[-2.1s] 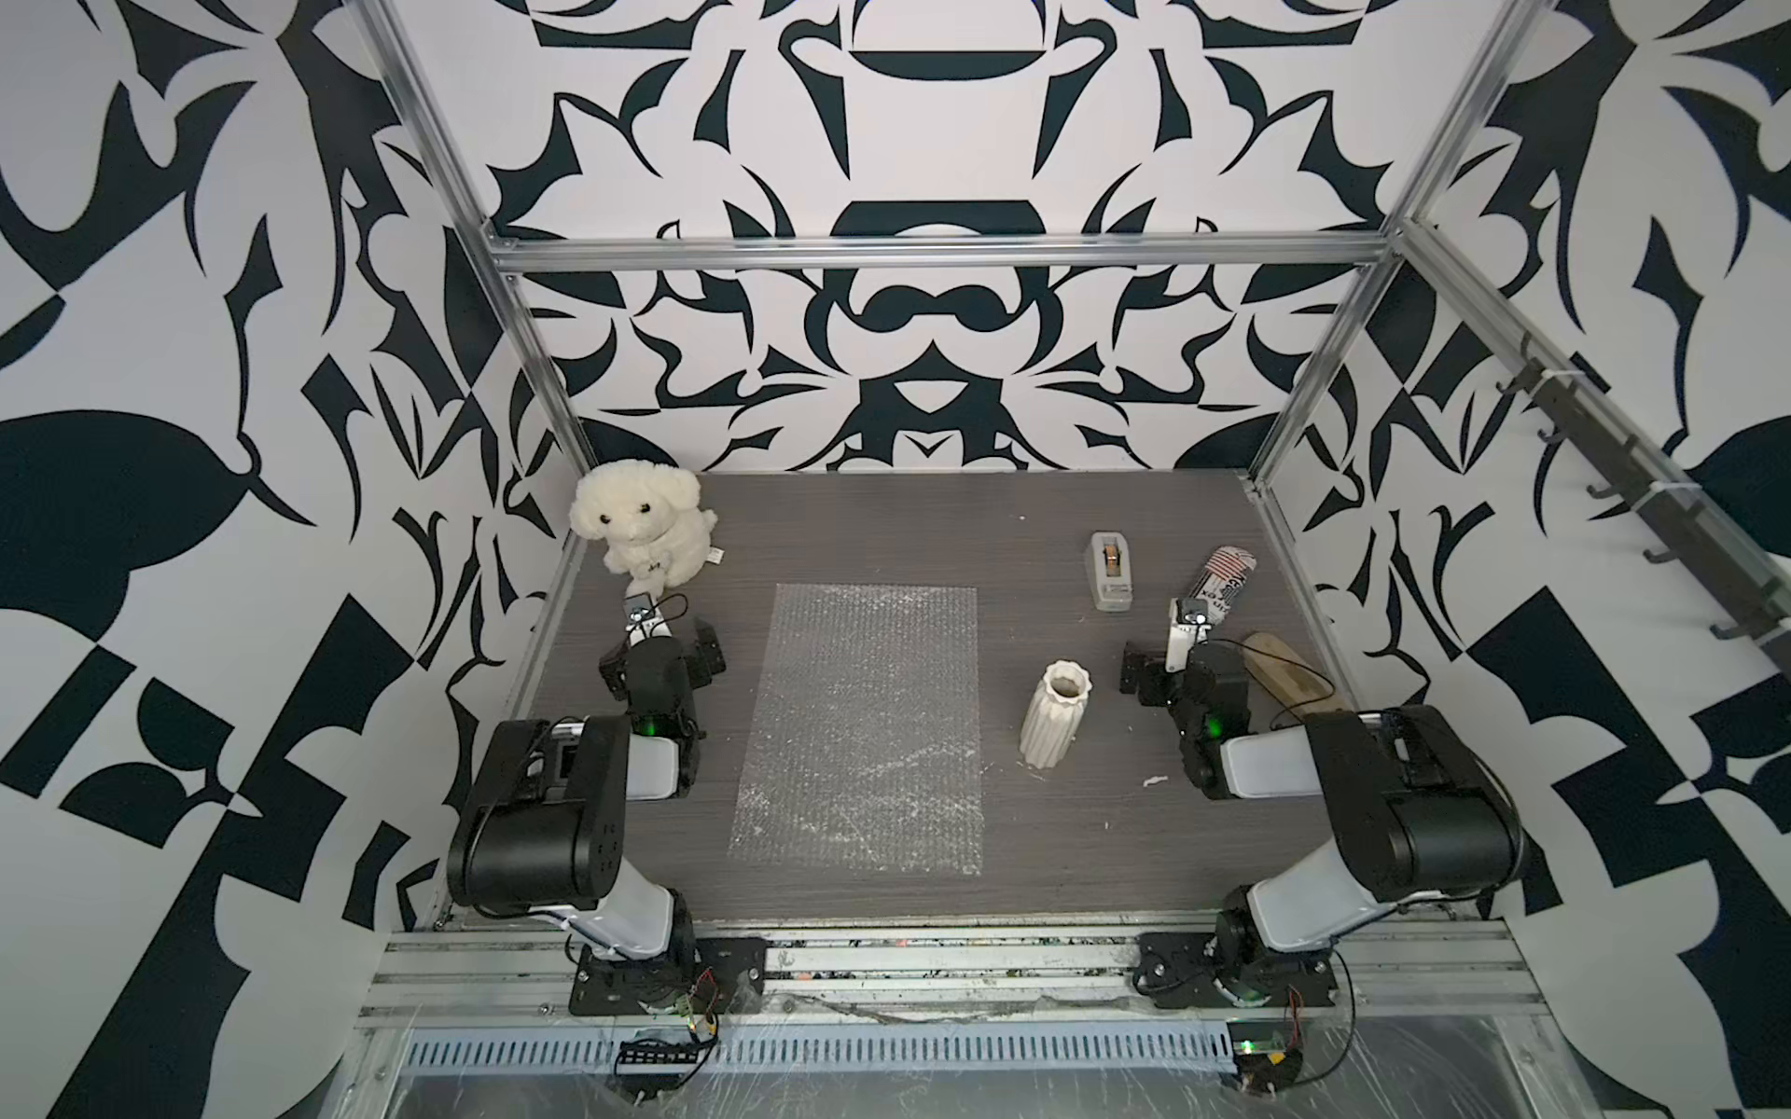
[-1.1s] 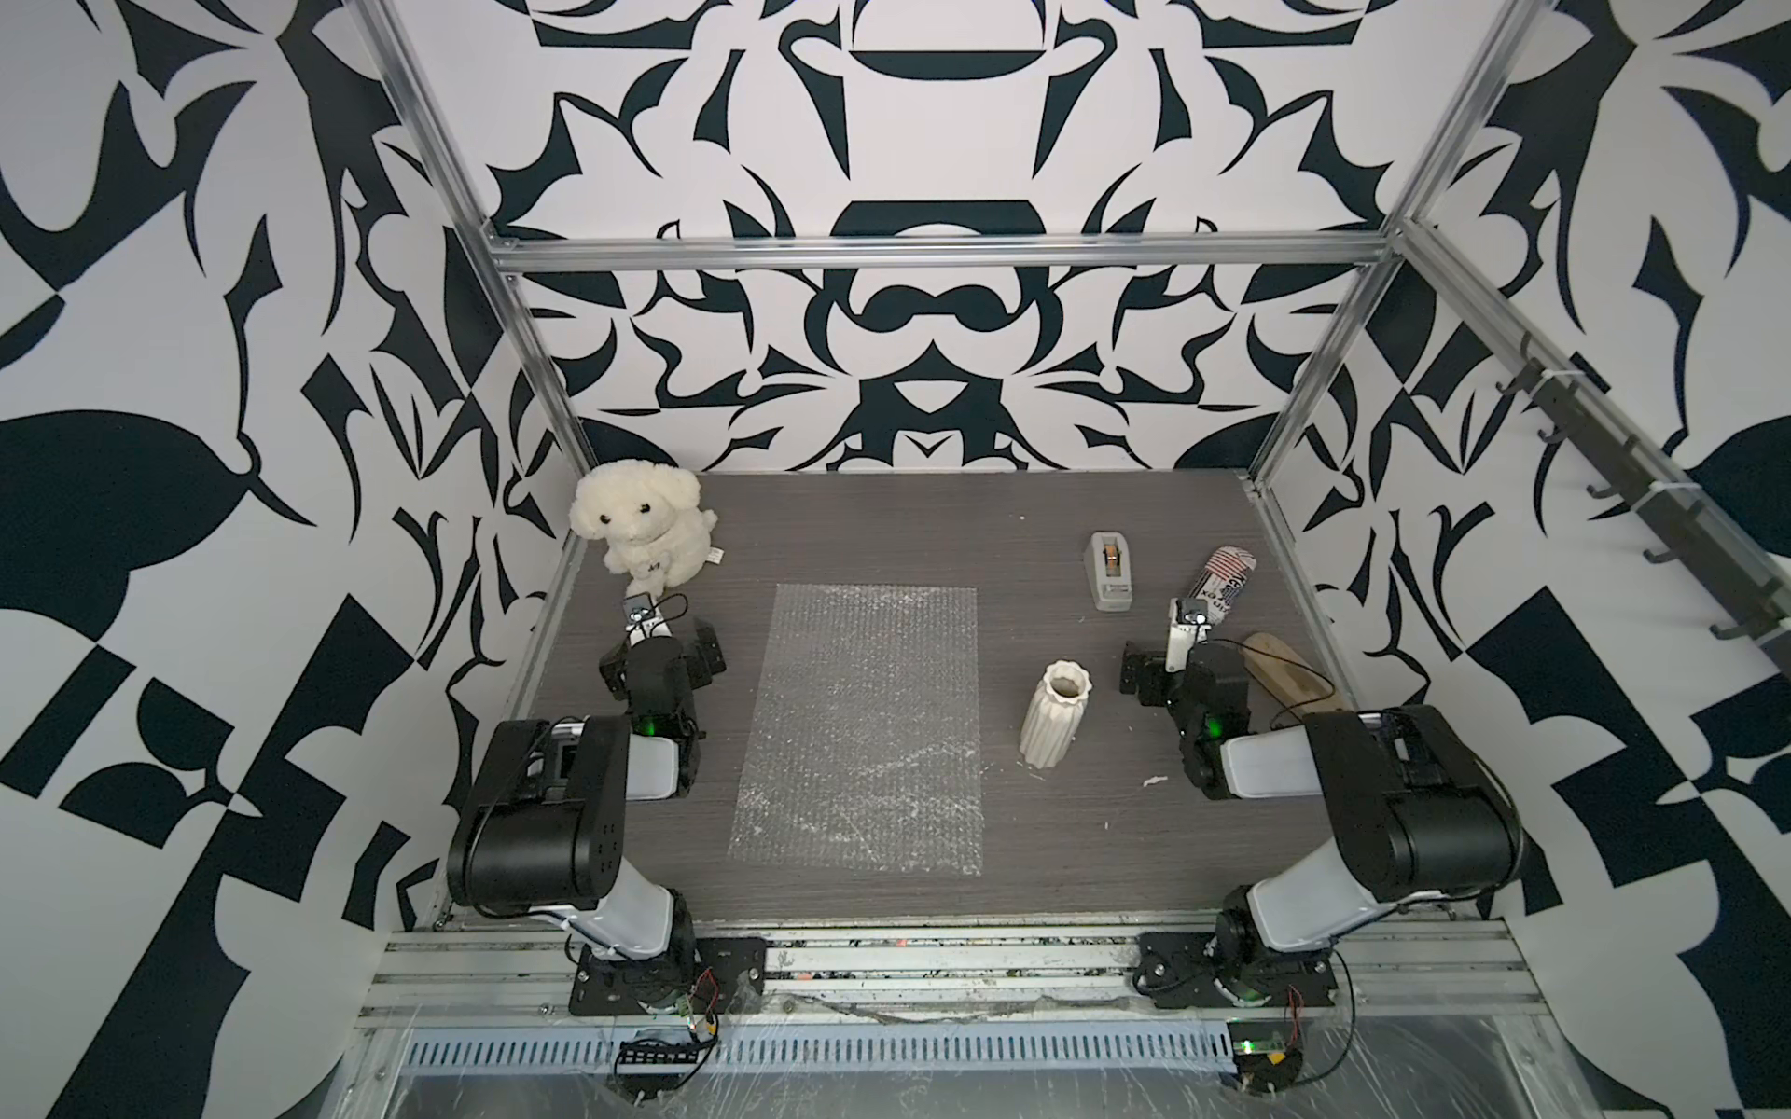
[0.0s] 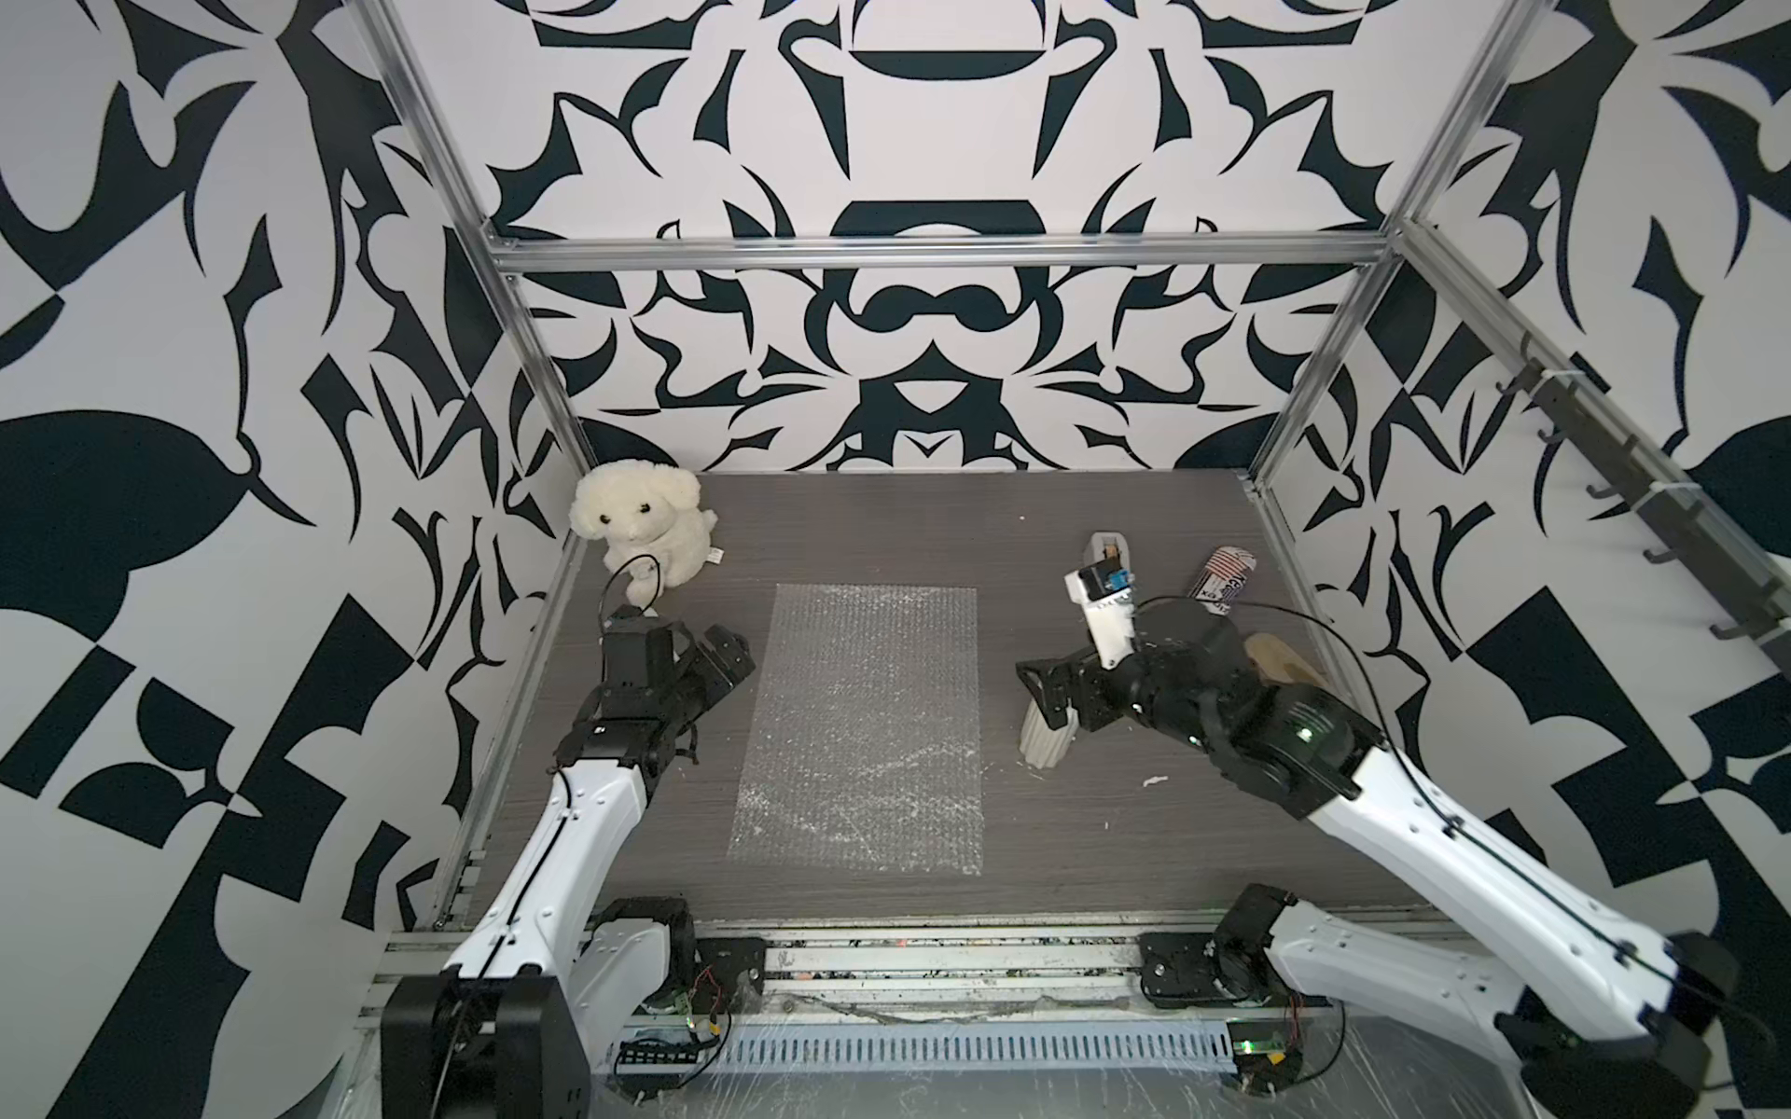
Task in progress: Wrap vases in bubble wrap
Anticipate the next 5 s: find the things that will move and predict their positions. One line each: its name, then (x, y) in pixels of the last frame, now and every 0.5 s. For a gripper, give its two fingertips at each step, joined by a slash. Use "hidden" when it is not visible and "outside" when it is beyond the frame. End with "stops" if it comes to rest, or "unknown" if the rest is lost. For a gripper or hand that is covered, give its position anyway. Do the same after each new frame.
white ribbed vase: (1052, 713) (1052, 713) (1052, 713) (1052, 713) (1045, 708) (1011, 707) (954, 729) (909, 731) (898, 734) (905, 753) (920, 797)
bubble wrap sheet: (865, 730) (865, 730) (865, 730) (865, 730) (872, 727) (901, 717) (929, 708) stops
robot's left gripper: (690, 687)/(744, 641) (708, 726)/(760, 678) (722, 743)/(777, 696) (732, 757)/(789, 713) (741, 764)/(800, 721) (795, 749)/(853, 711) (801, 750)/(861, 712) (789, 744)/(848, 704) (778, 744)/(832, 698) (795, 753)/(848, 712) (814, 773)/(861, 729)
robot's right gripper: (1022, 664)/(1089, 636) (1022, 687)/(1096, 666) (1018, 697)/(1082, 682) (1022, 700)/(1073, 688) (1030, 695)/(1074, 686) (1011, 681)/(1050, 679) (963, 714)/(990, 720) (927, 702)/(948, 712) (912, 706)/(933, 717) (917, 713)/(951, 727) (932, 722)/(973, 735)

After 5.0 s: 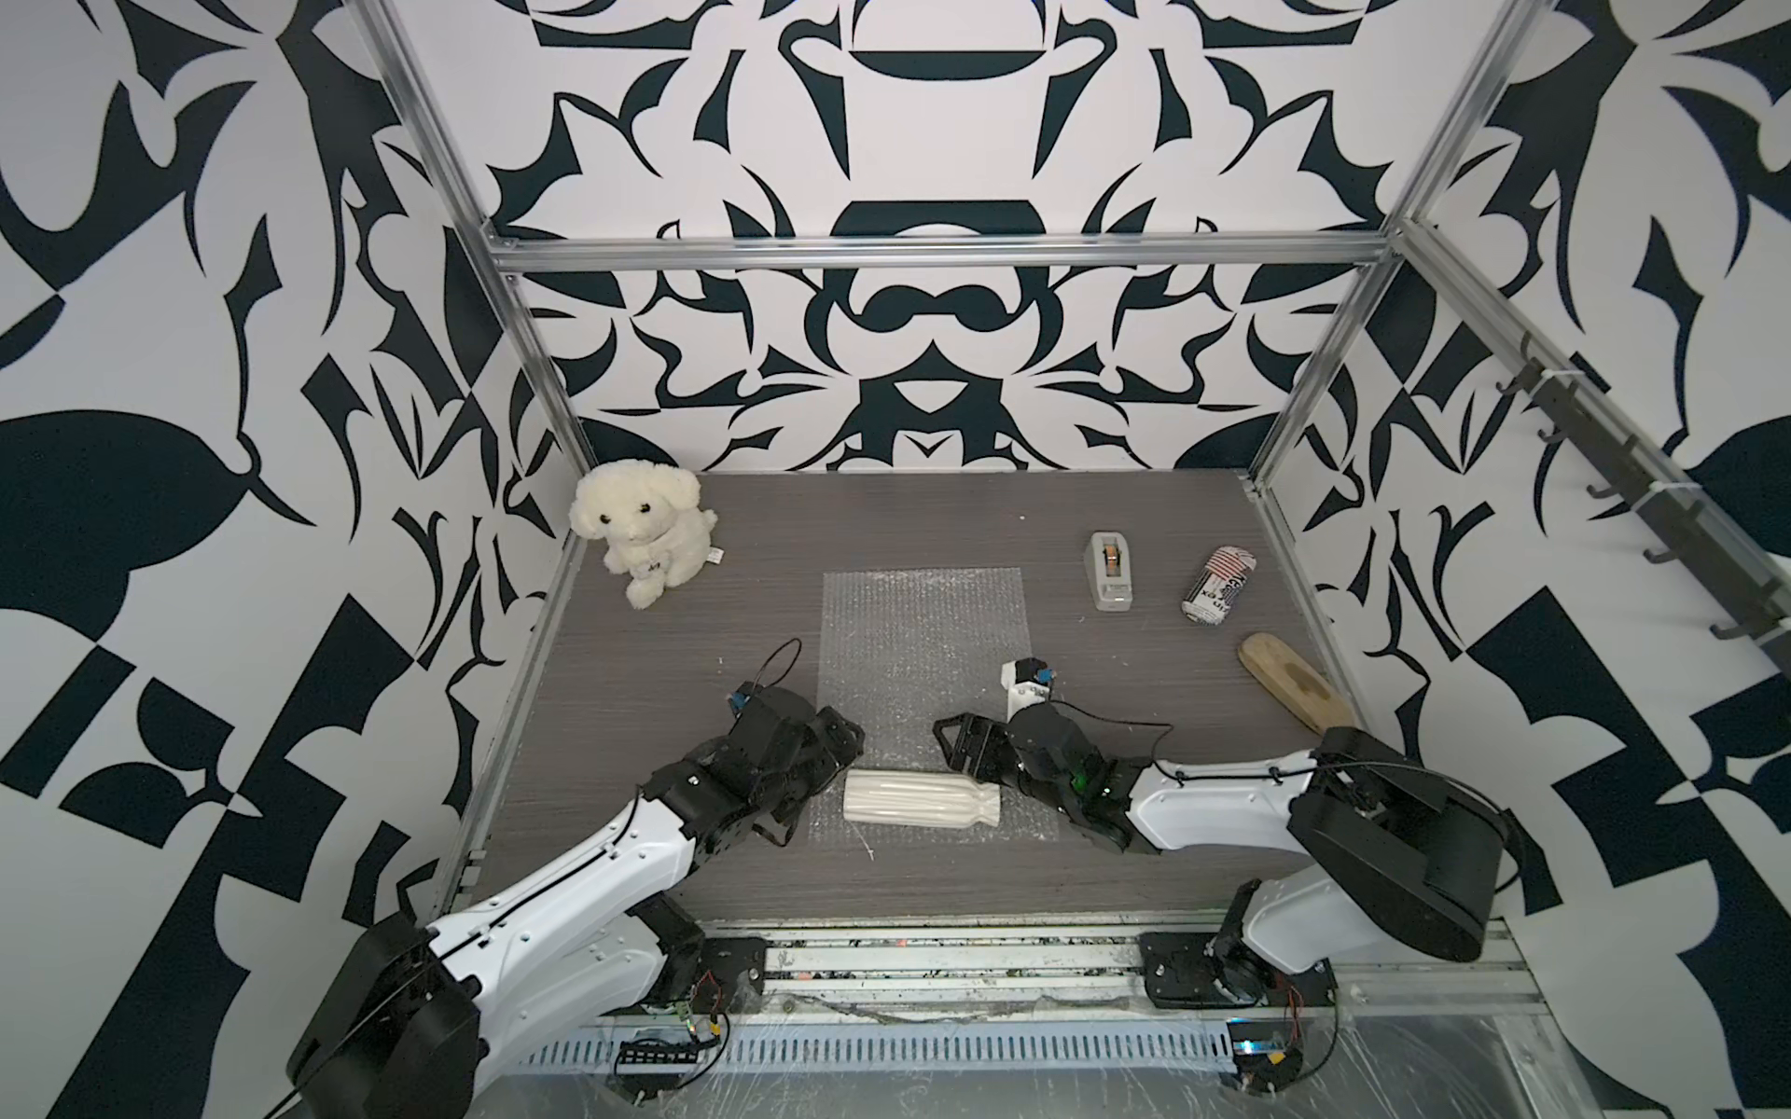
white ribbed vase: (921, 800) (921, 842) (921, 890) (921, 892) (921, 892) (921, 892) (919, 893) (914, 894) (912, 880) (918, 836) (921, 805)
robot's left gripper: (816, 777)/(862, 733) (820, 800)/(870, 768) (848, 877)/(912, 864) (833, 889)/(893, 866) (813, 874)/(873, 838) (810, 925)/(880, 887) (831, 925)/(891, 882) (825, 911)/(877, 871) (823, 893)/(871, 854) (823, 834)/(866, 791) (802, 784)/(846, 740)
robot's right gripper: (933, 723)/(974, 735) (938, 719)/(998, 721) (958, 878)/(1010, 875) (964, 870)/(1001, 877) (972, 870)/(1003, 874) (970, 869)/(995, 868) (965, 882)/(985, 879) (960, 883)/(969, 883) (964, 873)/(968, 873) (982, 823)/(985, 824) (979, 806)/(981, 807)

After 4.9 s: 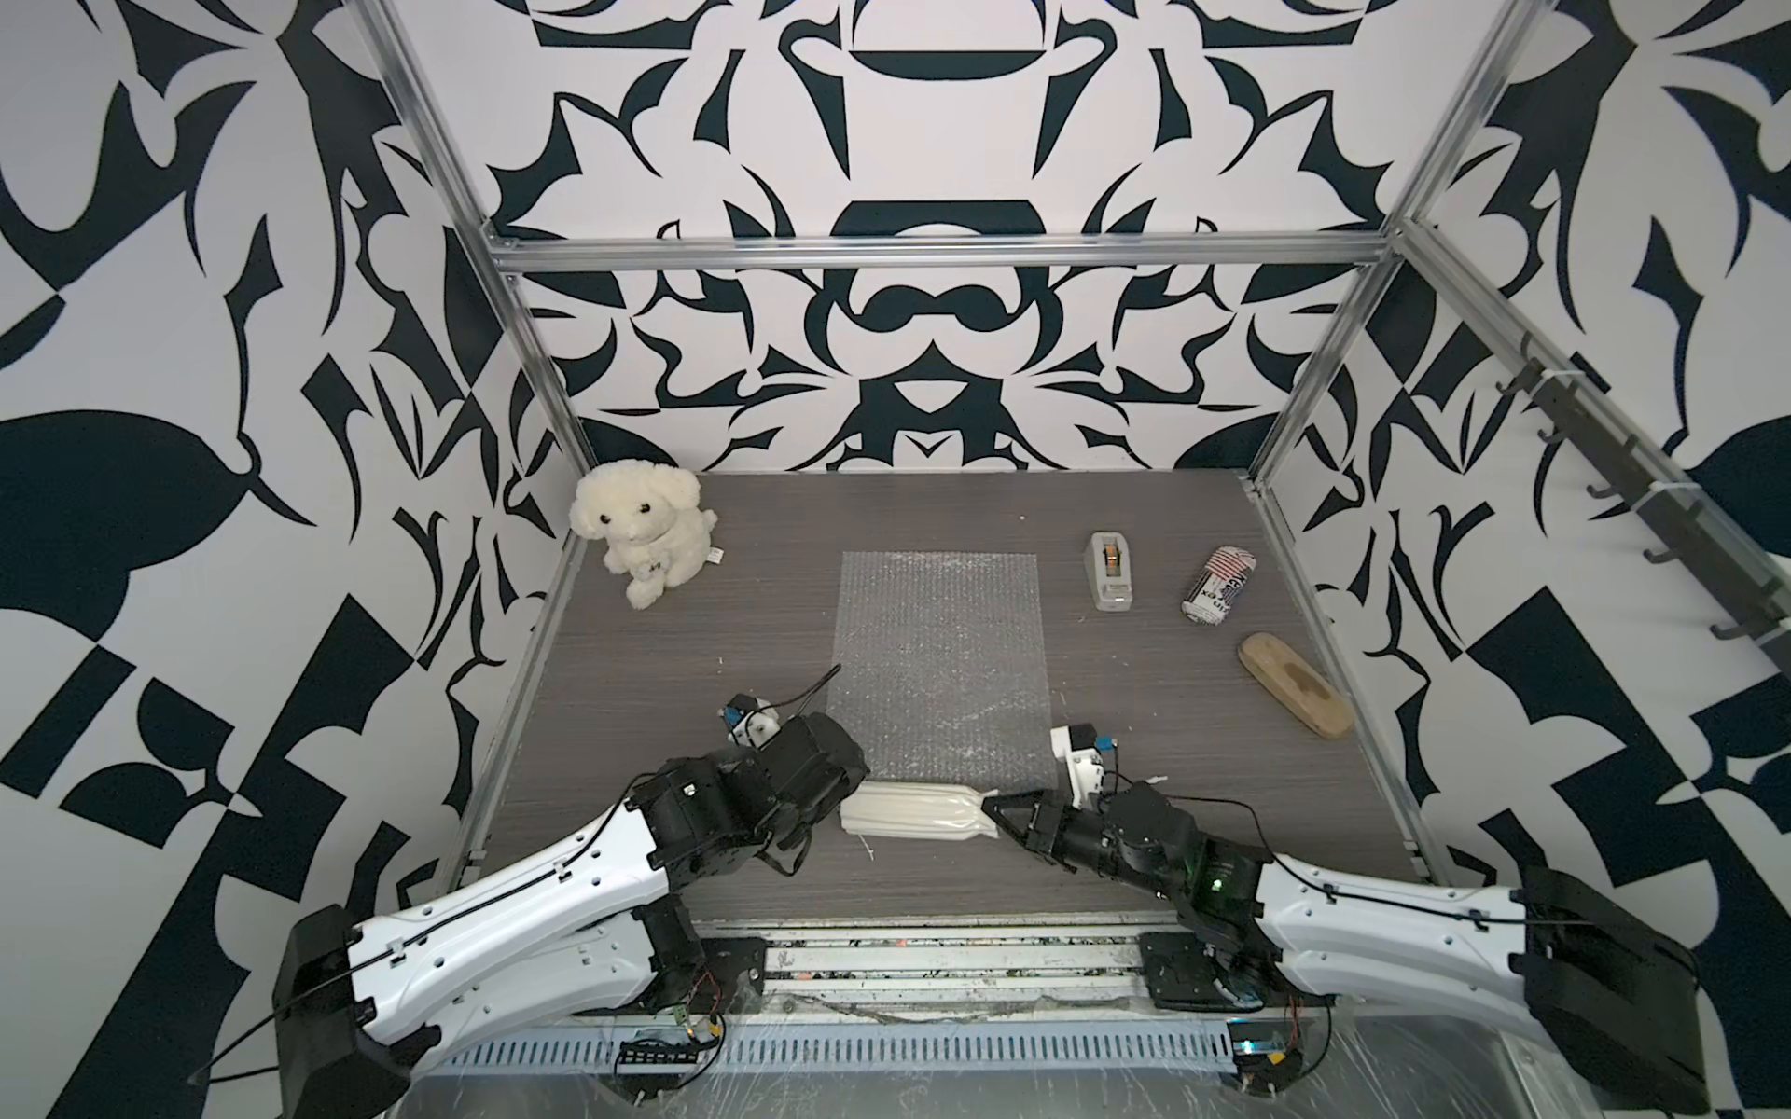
white ribbed vase: (918, 811) (929, 786) (923, 778) (922, 750) (927, 717) (931, 699) (936, 704) stops
robot's left gripper: (814, 791)/(858, 748) (798, 782)/(845, 739) (810, 778)/(855, 733) (816, 769)/(859, 724) (814, 762)/(856, 716) (817, 747)/(863, 704) (840, 707)/(888, 671) (852, 705)/(907, 684) stops
robot's right gripper: (979, 806)/(981, 808) (988, 776)/(990, 778) (980, 762)/(981, 765) (976, 743)/(977, 746) (985, 694)/(985, 697) (990, 682)/(990, 685) (1004, 703)/(1004, 706) (1004, 706)/(1006, 709) (1007, 702)/(1009, 704) (1015, 692)/(1037, 703) (973, 768)/(997, 726)

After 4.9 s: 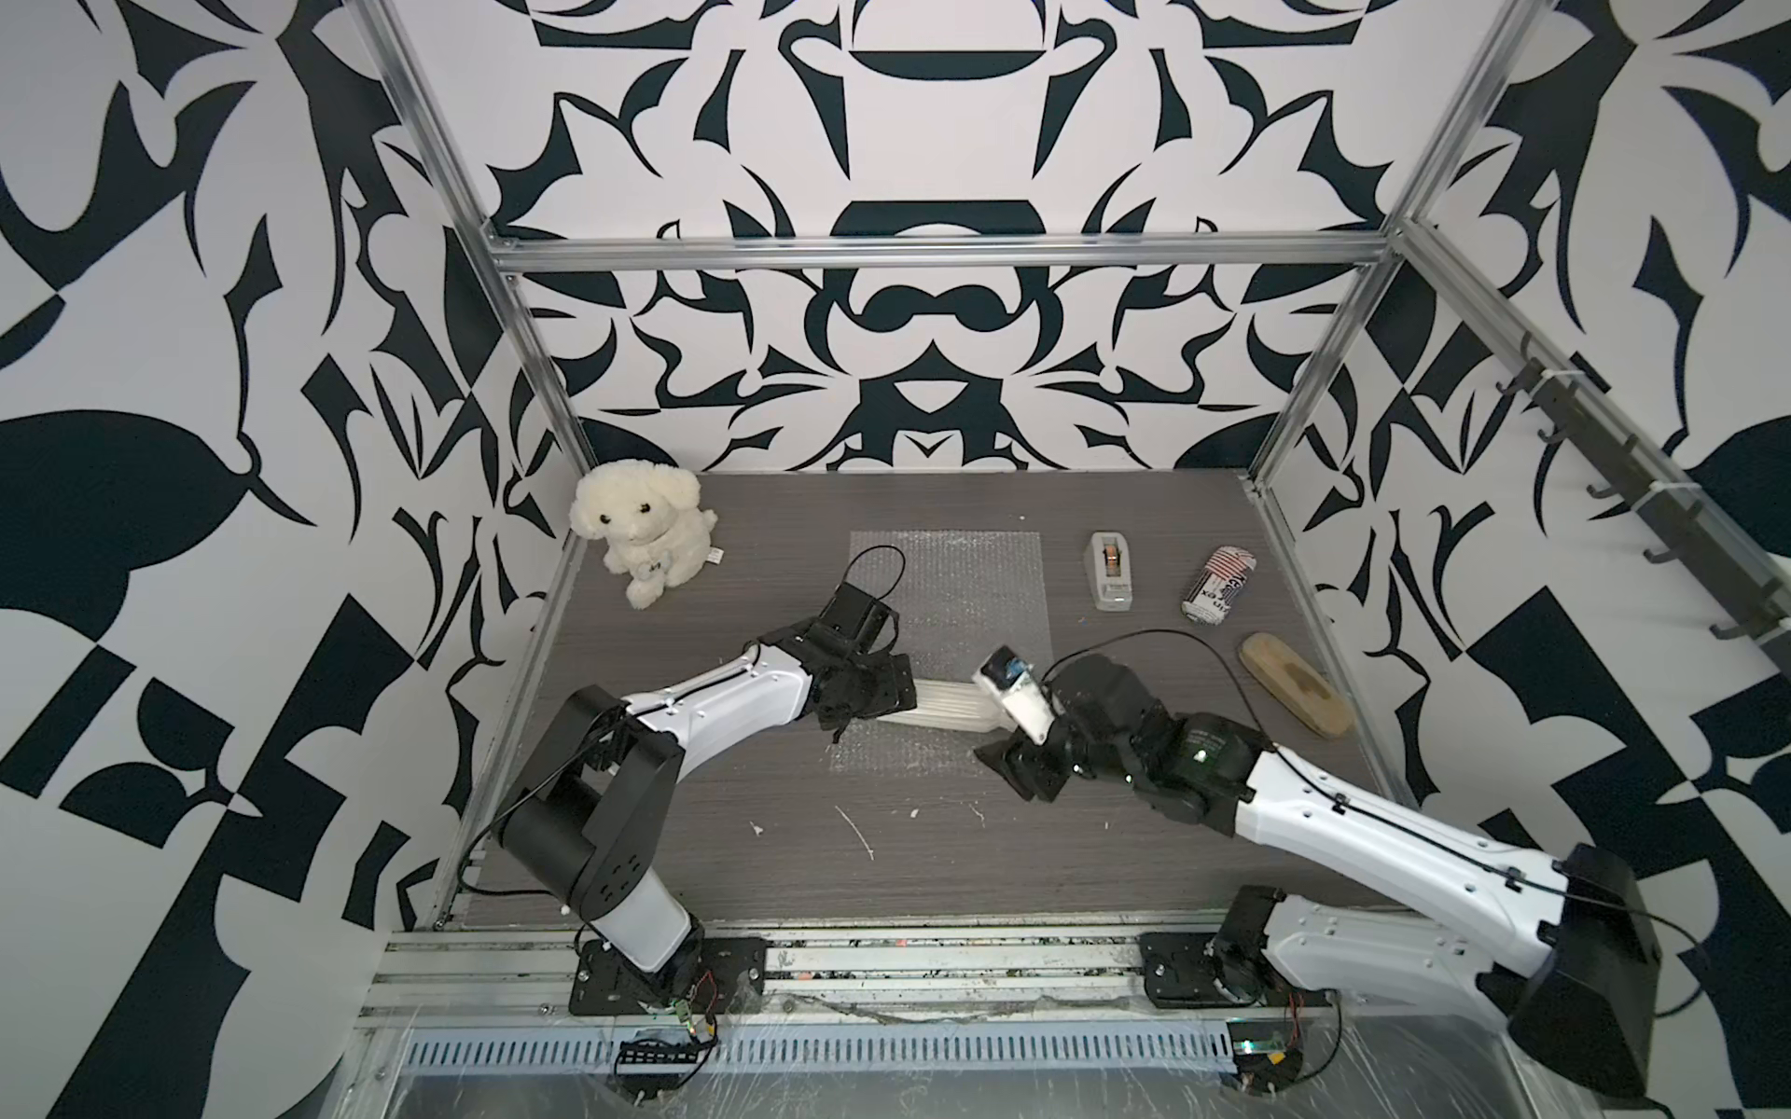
white ribbed vase: (949, 705) (949, 705) (949, 705) (949, 705) (947, 699) (943, 691) (938, 682) (935, 669) (937, 657) stops
bubble wrap sheet: (951, 655) (951, 655) (951, 655) (951, 652) (950, 637) (945, 625) stops
robot's left gripper: (857, 707)/(913, 693) (861, 705)/(916, 691) (862, 704)/(917, 690) (860, 701)/(915, 689) (859, 681)/(916, 673) (859, 660)/(915, 658) (832, 632)/(896, 637) (794, 573)/(858, 607) (870, 648)/(891, 718) (907, 635)/(912, 699) (926, 633)/(925, 680)
robot's right gripper: (975, 749)/(1007, 710) (972, 800)/(978, 759) (958, 771)/(959, 758) (956, 743)/(956, 743) (960, 708)/(960, 708) (966, 681)/(966, 681) (957, 662)/(957, 661) (951, 646)/(951, 646) (947, 636)/(947, 636) stops

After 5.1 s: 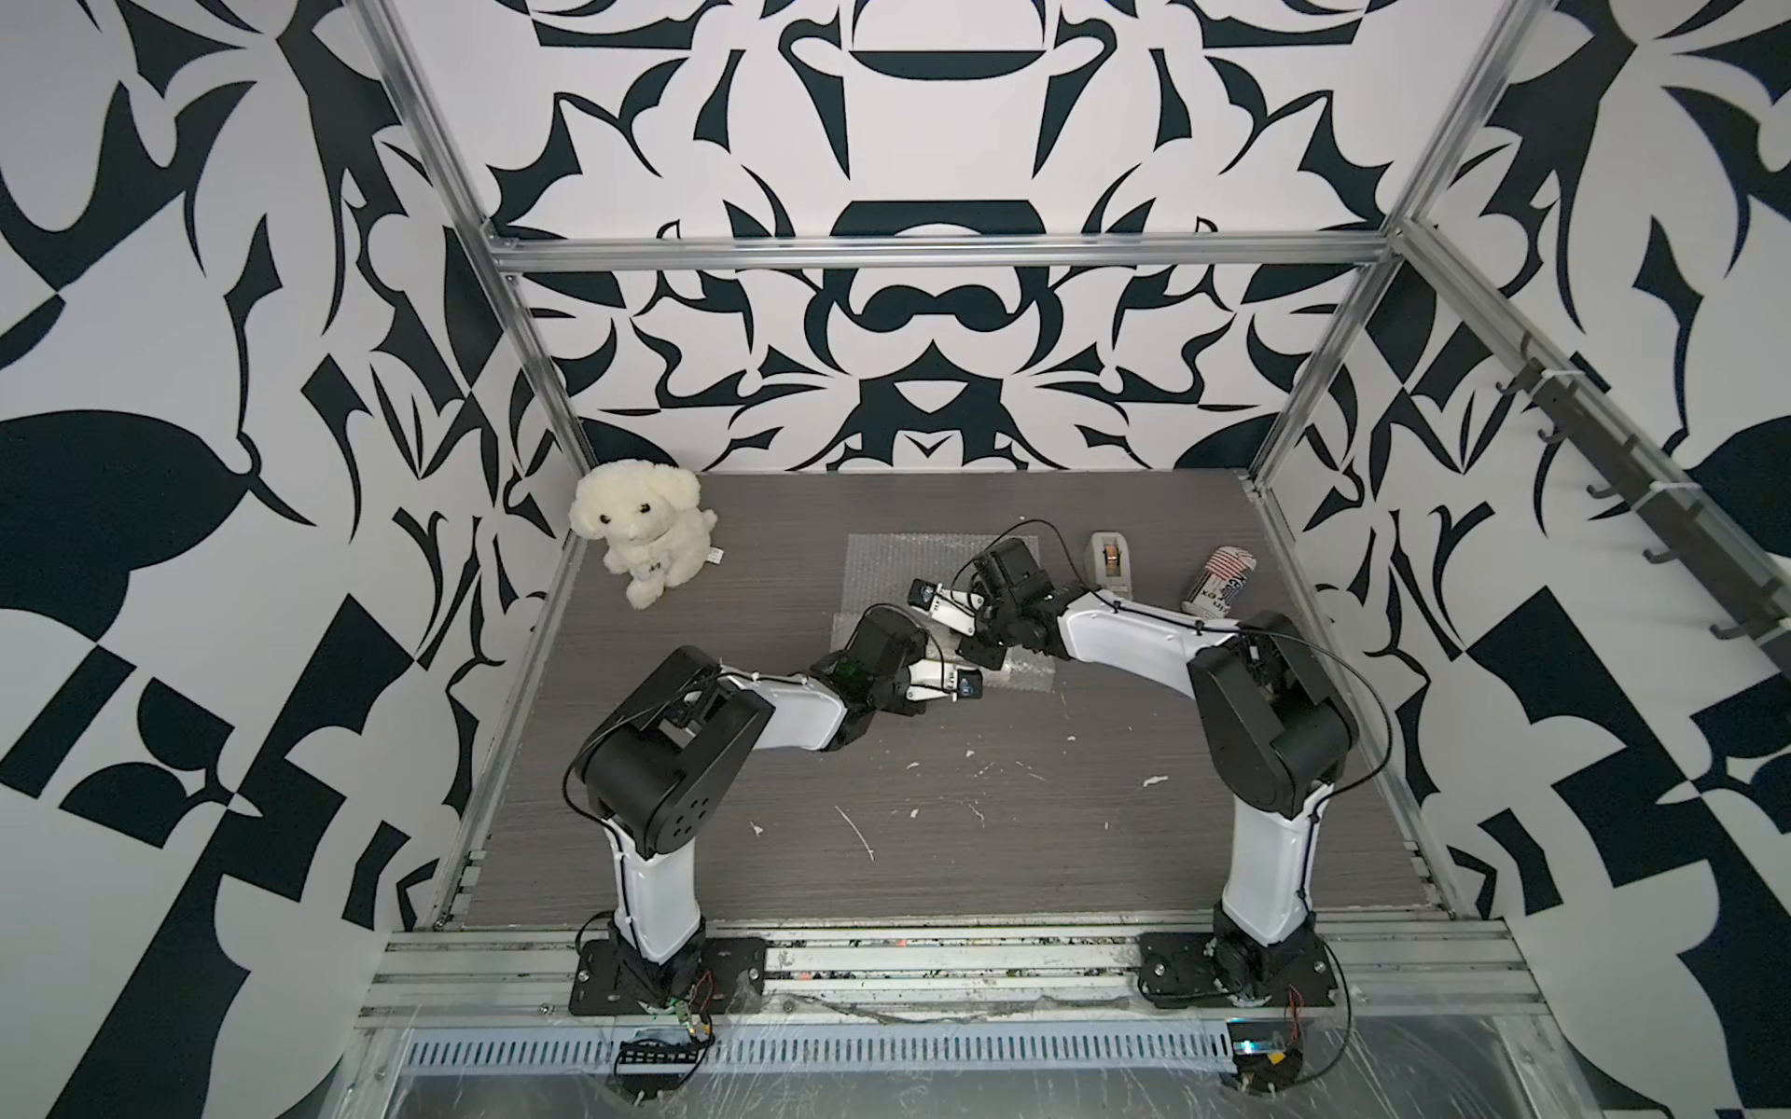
white ribbed vase: (946, 655) (949, 669) (954, 694) (957, 702) (957, 702) (956, 703) (950, 709) (941, 727) (932, 725) stops
bubble wrap sheet: (949, 613) (949, 624) (943, 652) (943, 663) (943, 663) (942, 664) (936, 673) stops
robot's left gripper: (927, 634)/(925, 680) (930, 649)/(931, 693) (931, 678)/(937, 719) (933, 694)/(940, 732) (934, 697)/(941, 734) (931, 694)/(940, 730) (904, 669)/(921, 727) (804, 536)/(857, 594) (823, 612)/(859, 684) (886, 708)/(877, 782) (906, 683)/(894, 748)
robot's right gripper: (948, 628)/(948, 628) (966, 598)/(992, 557) (1022, 622)/(1053, 571) (977, 777)/(969, 724) (972, 740)/(964, 693) (969, 714)/(961, 675) (966, 718)/(956, 678) (951, 747)/(945, 702) (933, 751)/(942, 711) (935, 738)/(944, 708) (938, 737)/(945, 709)

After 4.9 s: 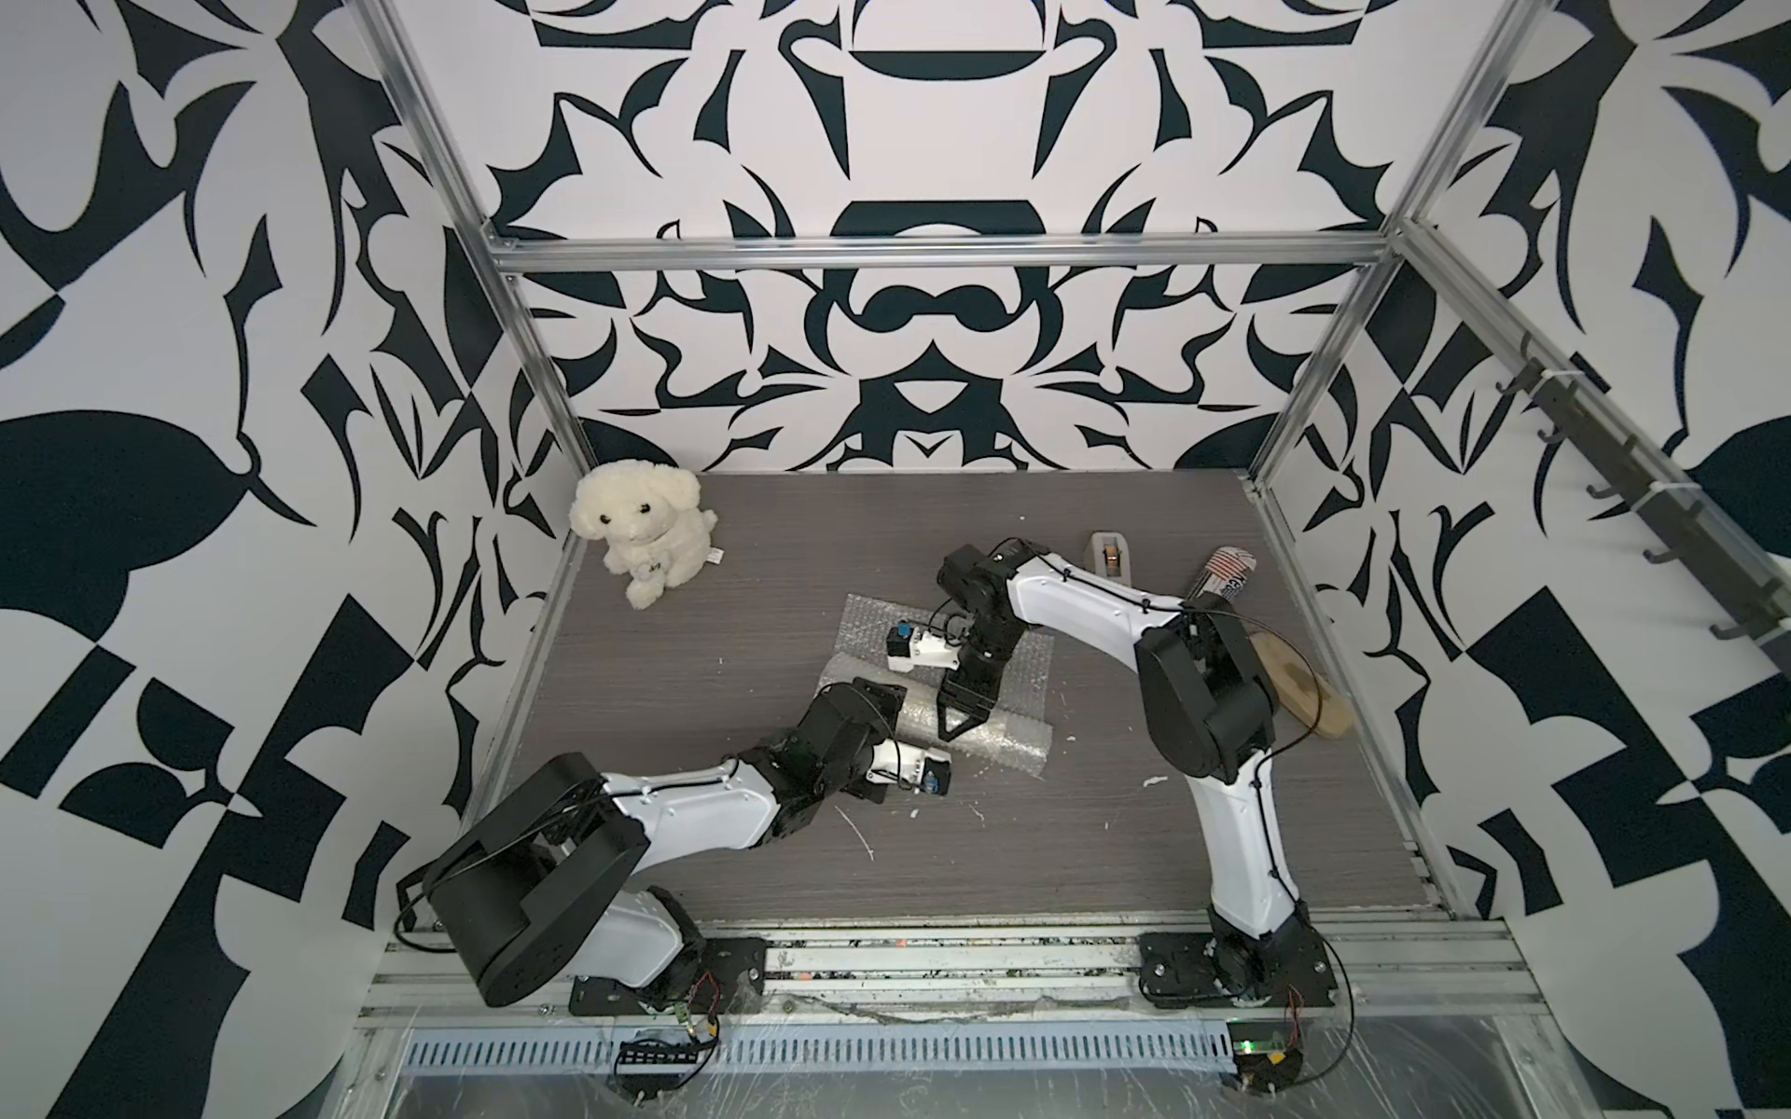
robot's left gripper: (903, 689)/(890, 756) (913, 682)/(904, 735) (916, 687)/(909, 731) (920, 684)/(921, 727) (918, 690)/(928, 724) (920, 698)/(931, 730) (919, 699)/(931, 729) (895, 672)/(917, 722) (787, 542)/(849, 570) (693, 612)/(744, 568) (821, 734)/(851, 687)
robot's right gripper: (937, 737)/(945, 709) (938, 738)/(944, 709) (957, 711)/(973, 664) (1045, 612)/(1097, 560) (985, 767)/(981, 697) (968, 730)/(958, 668) (960, 715)/(949, 677) (957, 712)/(944, 674) (943, 720)/(928, 676) (922, 721)/(929, 676) (891, 739)/(922, 708)

